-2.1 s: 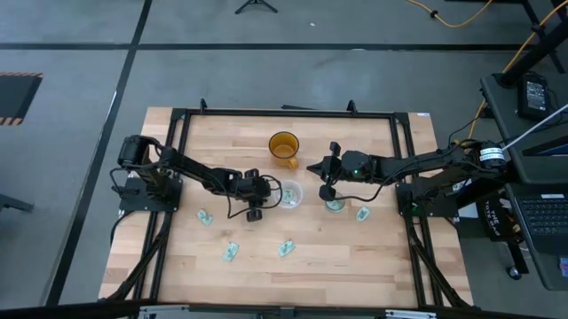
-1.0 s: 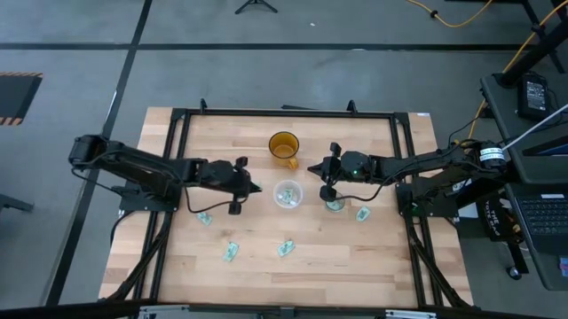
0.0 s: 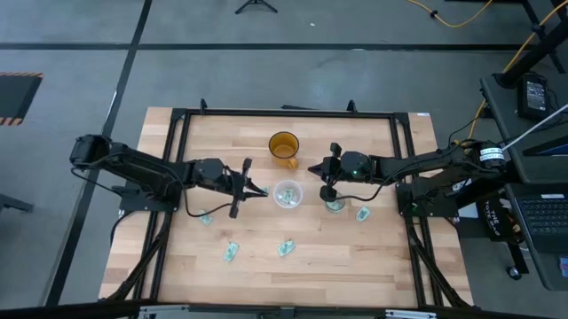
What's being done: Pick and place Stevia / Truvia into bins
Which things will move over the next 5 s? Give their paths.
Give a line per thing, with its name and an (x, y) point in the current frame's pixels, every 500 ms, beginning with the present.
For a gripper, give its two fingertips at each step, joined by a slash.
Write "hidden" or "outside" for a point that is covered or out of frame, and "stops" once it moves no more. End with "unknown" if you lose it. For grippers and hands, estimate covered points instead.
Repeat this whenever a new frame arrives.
green sweetener packet: (265, 191) (283, 198) (291, 195) stops
robot's left gripper: (268, 195)/(268, 195) (285, 202)/(285, 202) (295, 200)/(295, 200) (294, 200)/(294, 200) (292, 196)/(292, 196) (292, 194)/(292, 196) (293, 191)/(292, 198) (286, 195)/(285, 201) (275, 211)/(275, 216) (283, 251)/(283, 251) (286, 238)/(286, 238)
robot's right gripper: (308, 171)/(309, 169) (308, 171)/(309, 169) (308, 171)/(309, 169) (308, 171)/(309, 170) (308, 171)/(309, 170) (308, 171)/(309, 170) (308, 171)/(309, 170) (308, 170)/(308, 169) (302, 182)/(302, 181) (304, 199)/(304, 198) (312, 210)/(312, 209)

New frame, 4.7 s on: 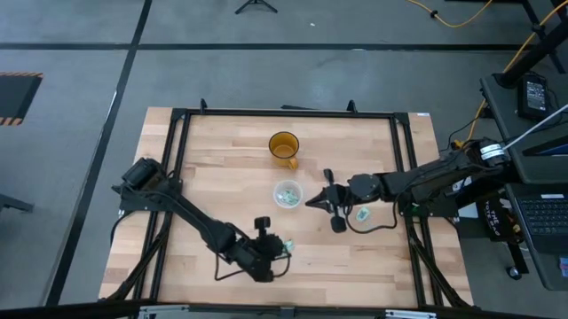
green sweetener packet: (286, 248) (286, 248) (286, 248) (286, 248) (286, 248) (286, 248) (286, 248) hidden (282, 256) (284, 248) (283, 226)
robot's left gripper: (283, 247)/(283, 247) (284, 230)/(284, 230) (282, 228)/(283, 229) (280, 239)/(282, 247) (280, 240)/(283, 249) (281, 242)/(284, 251) (277, 247)/(278, 249) (275, 251)/(275, 251) (277, 252)/(277, 252) (280, 244)/(280, 244) (280, 220)/(280, 221)
robot's right gripper: (306, 205)/(306, 204) (316, 210)/(316, 209) (317, 210)/(316, 209) (317, 210)/(316, 209) (317, 210)/(316, 209) (317, 210)/(316, 209) (317, 210)/(316, 209) (317, 210)/(316, 209) (317, 211)/(317, 209) (316, 212)/(316, 211) (318, 219)/(318, 218)

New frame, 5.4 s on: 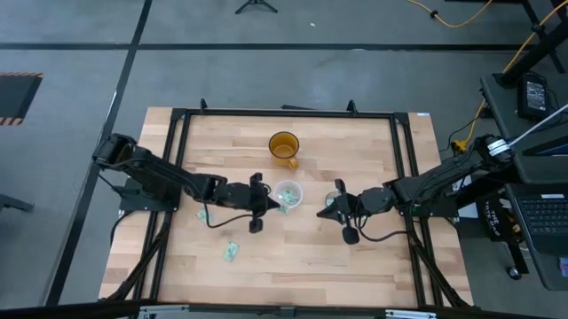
green sweetener packet: (280, 208) (283, 191) (286, 189) (289, 192) stops
robot's left gripper: (280, 206)/(280, 206) (282, 185)/(282, 185) (285, 184)/(285, 184) (286, 190)/(286, 190) (287, 189)/(287, 192) (288, 179)/(287, 183) (281, 174)/(281, 174) (264, 189)/(264, 189) stops
robot's right gripper: (318, 217)/(317, 216) (317, 213)/(317, 212) (315, 205)/(315, 204) (316, 205)/(316, 204) (317, 205)/(317, 204) (317, 205)/(317, 204) (338, 198)/(338, 198) (357, 207)/(357, 206) (362, 214)/(362, 214) stops

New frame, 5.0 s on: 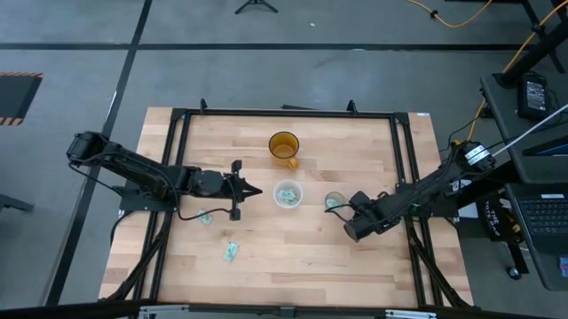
robot's right gripper: (360, 218)/(366, 213) (356, 218)/(363, 213) (358, 218)/(362, 215) (366, 215)/(366, 215) (364, 209)/(364, 209) (346, 200)/(346, 200) (340, 196)/(340, 196) (338, 198)/(338, 198) (336, 204)/(336, 204) stops

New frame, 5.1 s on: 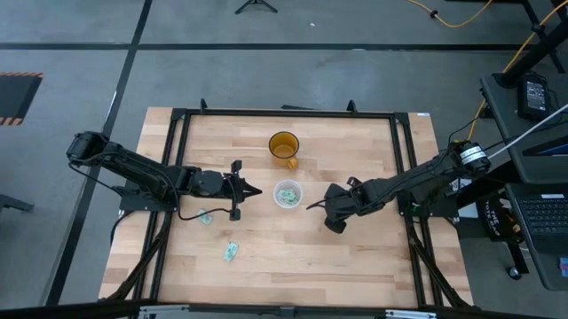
robot's left gripper: (262, 192)/(262, 192) (262, 192)/(262, 192) (262, 192)/(262, 192) (262, 192)/(262, 192) (263, 191)/(263, 192) (262, 193)/(262, 193) (255, 195)/(255, 202) (237, 212)/(239, 217) (207, 211)/(211, 216) stops
robot's right gripper: (334, 206)/(334, 206) (334, 203)/(334, 202) (330, 206)/(333, 200) (321, 206)/(324, 199) (319, 206)/(321, 200) (300, 211)/(300, 209) (297, 202)/(297, 201) (293, 193)/(293, 191) (291, 185)/(291, 184) stops

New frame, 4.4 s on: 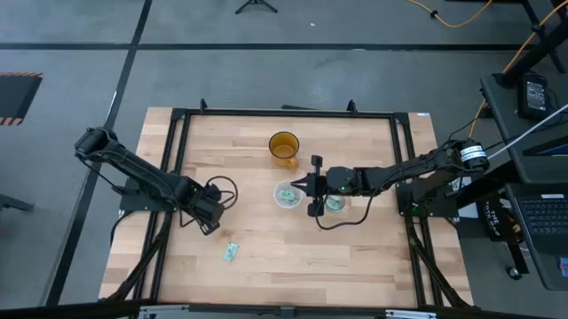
green sweetener packet: hidden hidden hidden hidden hidden hidden hidden (270, 206) (275, 204) (282, 200) (289, 197)
robot's left gripper: (205, 211)/(208, 217) (207, 213)/(209, 220) (207, 214)/(208, 220) (207, 222)/(207, 223) (209, 221)/(209, 221) (227, 224)/(227, 224) (253, 222)/(253, 222) (268, 211)/(268, 211) (290, 199)/(290, 199) (293, 197)/(293, 197) (293, 192)/(293, 194)
robot's right gripper: (291, 185)/(291, 184) (291, 185)/(291, 184) (291, 185)/(291, 184) (291, 185)/(291, 184) (291, 185)/(291, 184) (291, 185)/(291, 184) (293, 188)/(293, 187) (299, 193)/(299, 192) (311, 197)/(311, 196) stops

